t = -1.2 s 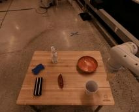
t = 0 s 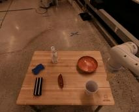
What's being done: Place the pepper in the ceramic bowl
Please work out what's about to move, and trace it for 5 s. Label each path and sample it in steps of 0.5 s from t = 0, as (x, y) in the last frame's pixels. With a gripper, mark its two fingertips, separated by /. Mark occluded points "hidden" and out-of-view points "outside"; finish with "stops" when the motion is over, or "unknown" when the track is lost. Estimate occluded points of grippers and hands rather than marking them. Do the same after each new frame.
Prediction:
dark red pepper: (61, 81) (61, 81) (61, 81) (61, 81) (61, 81) (61, 81) (61, 81) (61, 81) (61, 81) (61, 81) (63, 76)
robot's right gripper: (107, 79)/(103, 66) (107, 79)/(103, 66) (107, 79)/(103, 66) (100, 75)/(95, 62) (86, 68)/(80, 58) (75, 72)/(65, 64) (70, 81)/(58, 76) (67, 82)/(55, 81) (64, 81)/(53, 81) (62, 80)/(56, 80) (61, 76)/(61, 76)

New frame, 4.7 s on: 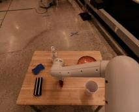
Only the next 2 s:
dark red pepper: (61, 80) (65, 73) (75, 61) (85, 59) (88, 59)
robot's right gripper: (61, 79)/(58, 79) (64, 72)/(63, 71) (73, 61)/(72, 61) (84, 59)/(82, 58) (90, 62)/(83, 56)

